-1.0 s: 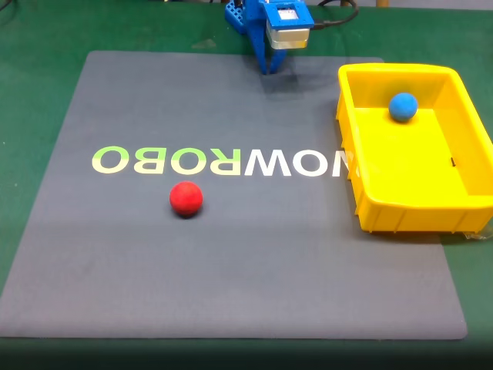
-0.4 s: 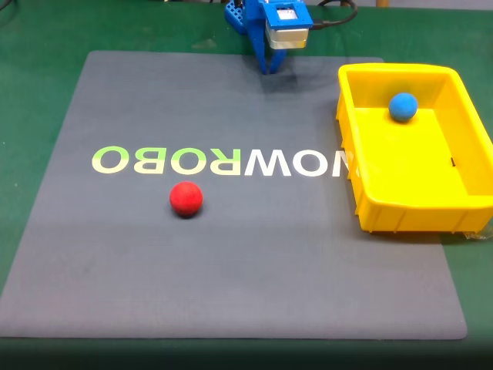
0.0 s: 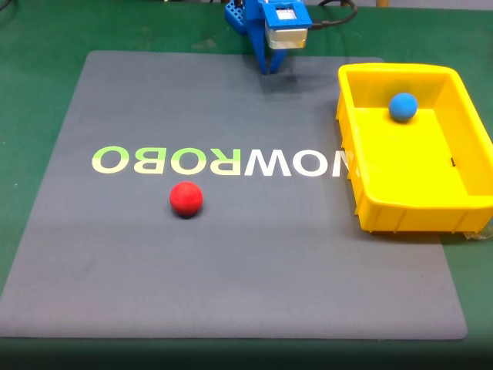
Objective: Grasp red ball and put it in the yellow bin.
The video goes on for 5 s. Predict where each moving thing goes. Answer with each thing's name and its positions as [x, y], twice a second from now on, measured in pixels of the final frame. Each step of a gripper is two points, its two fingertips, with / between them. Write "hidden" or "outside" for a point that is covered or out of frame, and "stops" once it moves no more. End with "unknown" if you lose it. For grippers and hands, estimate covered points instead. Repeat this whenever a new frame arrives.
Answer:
red ball: [186, 198] [186, 198] [186, 198] [186, 198] [186, 198] [186, 198] [179, 196] [174, 163] [245, 106] [345, 71] [403, 72]
blue robot gripper: [264, 73]/[272, 72] [241, 75]/[280, 76] [158, 105]/[228, 119] [156, 140]/[223, 153] [154, 176]/[217, 187] [153, 211]/[212, 221] [159, 213]/[193, 220] [156, 181]/[184, 188] [228, 126]/[259, 130] [335, 94]/[364, 92] [396, 81]/[426, 72]

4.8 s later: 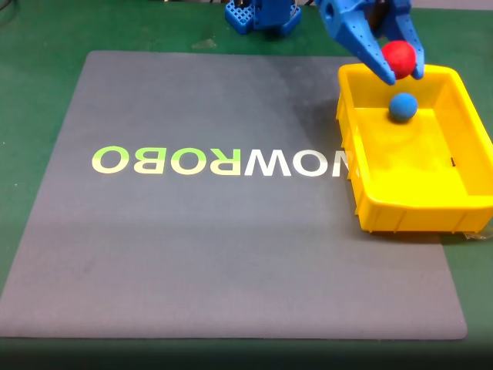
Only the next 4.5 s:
red ball: [398, 60] [410, 90] [423, 120] [434, 144] [438, 145] [442, 146] stops
blue robot gripper: [391, 83]/[418, 78] [403, 77]/[439, 63] [414, 70]/[461, 48] [411, 64]/[462, 38] [349, 61]/[381, 45] [286, 57]/[299, 52] [268, 64]/[277, 63] [262, 74]/[270, 73] stops

